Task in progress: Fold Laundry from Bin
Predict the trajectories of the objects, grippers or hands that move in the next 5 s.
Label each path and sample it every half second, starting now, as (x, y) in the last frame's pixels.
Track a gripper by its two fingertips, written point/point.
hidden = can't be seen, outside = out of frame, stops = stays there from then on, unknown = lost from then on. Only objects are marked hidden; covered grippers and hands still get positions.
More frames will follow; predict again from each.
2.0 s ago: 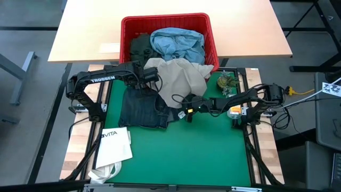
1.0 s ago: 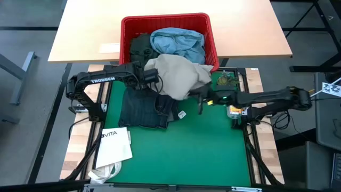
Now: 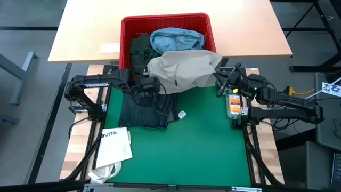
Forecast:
beige shorts: (184, 69) (184, 68) (187, 67) (189, 67) (188, 67) (188, 67) (188, 67) (188, 68) (191, 66) (195, 67) (196, 77)
left gripper: (149, 71)/(142, 73) (149, 68)/(141, 70) (151, 66)/(144, 67) (154, 62)/(147, 64) (152, 63)/(147, 65) (150, 65)/(149, 66) (150, 68)/(149, 69) (150, 71)/(149, 72) (146, 70)/(145, 71) (140, 68)/(139, 70) (130, 74)/(129, 76)
right gripper: (215, 73)/(216, 71) (218, 69)/(220, 67) (226, 63)/(228, 62) (227, 63)/(229, 62) (227, 63)/(229, 62) (227, 63)/(229, 62) (227, 63)/(229, 62) (227, 63)/(229, 62) (238, 54)/(240, 53) (253, 53)/(254, 52) (268, 70)/(269, 68)

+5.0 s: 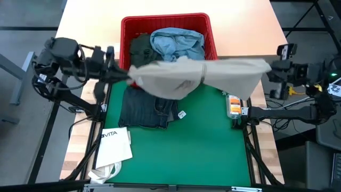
beige shorts: (196, 77) (186, 108) (186, 118) (186, 119) (177, 137) (170, 143) (171, 135) (172, 130) (173, 127) stops
left gripper: (130, 74)/(129, 76) (119, 100)/(118, 102) (116, 107)/(115, 109) (130, 122)/(129, 124) (125, 139)/(124, 141) (122, 131)/(121, 133) (135, 117)/(134, 118) (137, 104)/(136, 105) (137, 98)/(135, 99) (137, 94)/(133, 95) (138, 98)/(131, 100)
right gripper: (268, 70)/(269, 68) (266, 81)/(266, 78) (264, 83)/(264, 81) (241, 85)/(241, 83) (239, 102)/(238, 100) (226, 114)/(226, 112) (221, 100)/(221, 98) (216, 94)/(217, 92) (213, 92)/(214, 90) (211, 92)/(213, 88) (211, 95)/(214, 88)

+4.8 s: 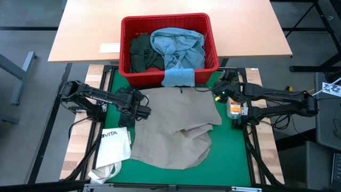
beige shorts: (173, 125) (173, 125) (173, 125) (173, 125) (173, 125) (173, 125) (173, 126) (174, 127) (176, 130) stops
left gripper: (138, 93)/(132, 95) (137, 105)/(131, 108) (139, 126)/(133, 131) (138, 138)/(132, 143) (139, 142)/(133, 148) (139, 146)/(133, 151) (138, 149)/(134, 152) (137, 152)/(136, 153) stops
right gripper: (211, 93)/(214, 86) (211, 98)/(213, 91) (209, 125)/(208, 117) (206, 151)/(202, 145) (206, 155)/(202, 149) (205, 158)/(201, 153) (204, 158)/(201, 154) (203, 162)/(202, 161) (206, 175)/(204, 174) (206, 180)/(205, 179) (207, 181)/(205, 180)

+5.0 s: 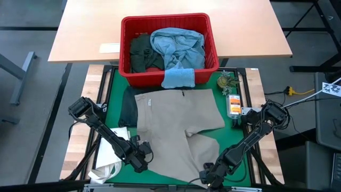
left gripper: (137, 152)/(136, 154) (137, 152)/(136, 154) (137, 152)/(136, 154) (137, 152)/(136, 154) (138, 152)/(136, 154) (138, 152)/(135, 155) (139, 152)/(134, 156) (139, 154)/(133, 159) (139, 157)/(132, 161) stops
right gripper: (207, 181)/(205, 180) (212, 182)/(210, 181) (214, 184)/(212, 182) (215, 185)/(214, 184) (216, 186)/(214, 184) (217, 185)/(213, 183) (217, 185)/(212, 181) (217, 186)/(211, 182) (216, 188)/(210, 183) (215, 187)/(210, 183) (214, 185)/(211, 183)

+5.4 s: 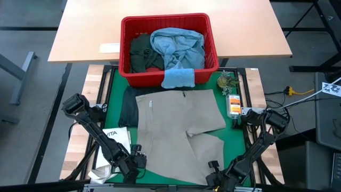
beige shorts: (179, 135) (179, 135) (179, 137) (178, 142) (177, 145) (176, 144) (178, 139) (181, 133) (183, 127) stops
left gripper: (138, 158)/(132, 163) (137, 160)/(133, 163) (135, 162)/(133, 164) (133, 166)/(132, 167) (131, 167)/(130, 168) (129, 158)/(128, 160) (132, 147)/(130, 149) (135, 135)/(133, 136) (137, 120)/(135, 122) stops
right gripper: (213, 184)/(211, 183) (213, 184)/(211, 183) (213, 185)/(212, 184) (216, 189)/(214, 188) (218, 190)/(217, 188) (222, 181)/(220, 179) (225, 163)/(224, 162) (226, 142)/(225, 140) (222, 110)/(222, 108) (216, 104)/(216, 102) (212, 101)/(212, 99)

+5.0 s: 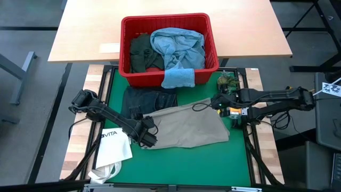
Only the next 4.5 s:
left gripper: (137, 117)/(135, 119) (140, 117)/(139, 118) (144, 116)/(142, 118) (141, 115)/(139, 117) (139, 114)/(135, 117) (142, 117)/(137, 121) (143, 136)/(137, 141) (141, 145)/(136, 149) (138, 151)/(136, 153) (141, 152)/(136, 156)
right gripper: (212, 101)/(212, 99) (207, 103)/(207, 100) (202, 104)/(203, 102) (199, 105)/(200, 103) (202, 104)/(202, 100) (201, 106)/(200, 100) (207, 128)/(204, 122) (213, 137)/(210, 132) (215, 138)/(213, 135) (213, 140)/(211, 136)

